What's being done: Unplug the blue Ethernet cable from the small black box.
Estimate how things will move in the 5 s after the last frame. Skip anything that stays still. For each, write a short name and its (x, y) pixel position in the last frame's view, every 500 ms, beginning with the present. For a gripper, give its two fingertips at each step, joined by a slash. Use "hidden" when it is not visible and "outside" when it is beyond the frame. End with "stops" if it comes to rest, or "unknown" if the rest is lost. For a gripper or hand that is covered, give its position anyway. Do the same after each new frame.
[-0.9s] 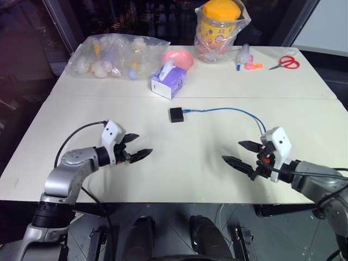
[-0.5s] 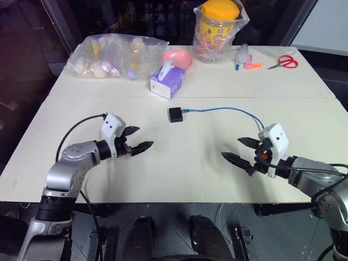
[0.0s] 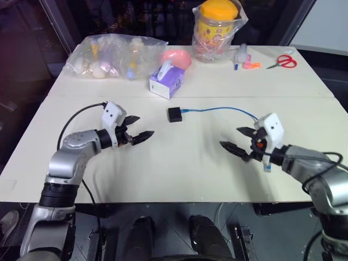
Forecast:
small black box: (175, 115) (170, 115) (167, 116) (164, 118) (162, 118) (171, 109) (175, 86) (175, 83) (175, 84) (180, 86) (188, 92)
blue Ethernet cable: (245, 113) (241, 111) (239, 117) (237, 121) (235, 120) (238, 114) (244, 109) (244, 111) (237, 118) (242, 112) (248, 116)
left gripper: (140, 117)/(154, 132) (135, 119)/(145, 139) (125, 126)/(139, 144) (124, 127)/(139, 144) (128, 126)/(144, 143) (126, 108)/(142, 119) (147, 82)/(156, 87) (161, 79)/(167, 82) (172, 80)/(176, 83) (179, 82)/(182, 82) (186, 89)/(189, 88)
right gripper: (236, 129)/(219, 142) (197, 108)/(186, 120) (190, 114)/(186, 119) (185, 118)/(183, 122) (180, 116)/(175, 124) (187, 106)/(186, 110) (195, 82)/(194, 85) (197, 80)/(196, 85) (203, 83)/(197, 99) (205, 91)/(203, 89) (202, 91)/(202, 86)

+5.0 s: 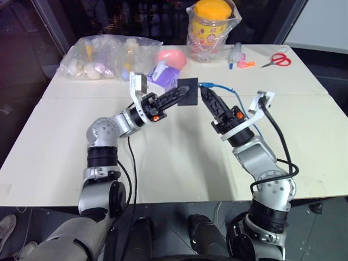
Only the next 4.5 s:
small black box: (188, 92) (190, 96) (190, 97) (190, 98) (190, 97) (179, 92) (179, 98) (181, 106) (183, 115) (171, 123)
blue Ethernet cable: (248, 116) (250, 122) (250, 126) (251, 130) (254, 128) (264, 129) (278, 136) (293, 145) (307, 153) (307, 153)
left gripper: (186, 89)/(189, 88) (190, 93)/(192, 92) (189, 94)/(191, 93) (188, 95)/(190, 94) (189, 93)/(192, 92) (178, 90)/(181, 88) (179, 95)/(184, 94) (184, 102)/(191, 101) (189, 109)/(198, 109) (159, 112)/(174, 124)
right gripper: (202, 91)/(202, 86) (202, 89)/(203, 83) (201, 88)/(201, 82) (200, 86)/(198, 82) (202, 86)/(202, 82) (218, 86)/(218, 83) (233, 93)/(223, 92) (247, 101)/(225, 102) (261, 109)/(227, 113) (248, 133)/(226, 142)

